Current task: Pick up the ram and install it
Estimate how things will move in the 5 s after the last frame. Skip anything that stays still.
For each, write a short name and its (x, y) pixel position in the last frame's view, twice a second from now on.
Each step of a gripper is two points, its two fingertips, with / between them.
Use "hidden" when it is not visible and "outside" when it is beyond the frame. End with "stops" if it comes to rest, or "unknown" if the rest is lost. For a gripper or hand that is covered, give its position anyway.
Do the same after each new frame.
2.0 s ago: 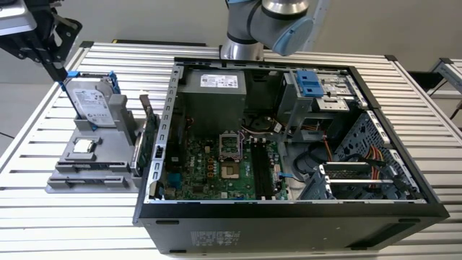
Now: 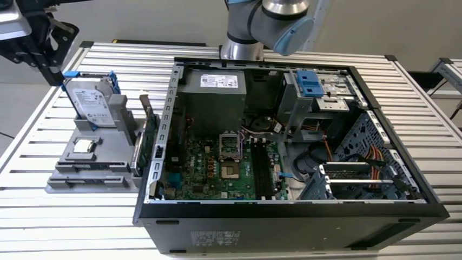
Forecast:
gripper: (59, 82)/(59, 82) (58, 83)/(58, 83) (57, 84)/(57, 84) (56, 86)/(56, 86) (55, 87)/(55, 87) (54, 89)/(54, 89) (53, 90)/(53, 90) (52, 91)/(52, 91) (51, 93)/(51, 93) stops

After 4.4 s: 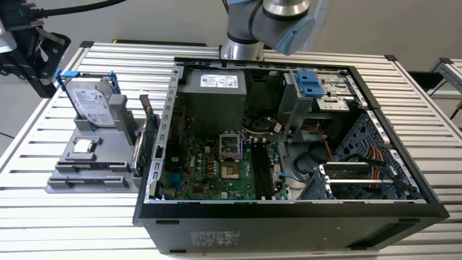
gripper: (50, 94)/(50, 94) (49, 95)/(49, 95) (48, 97)/(48, 97) (47, 98)/(47, 98) (46, 100)/(46, 100) (44, 103)/(44, 103) stops

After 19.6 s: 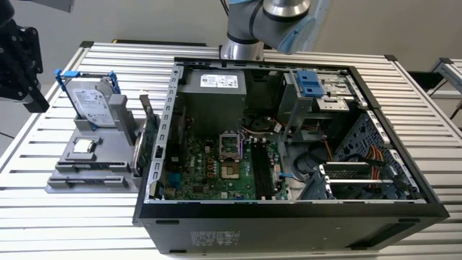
gripper: (41, 109)/(41, 109) (41, 109)/(41, 109) (49, 83)/(22, 126) stops

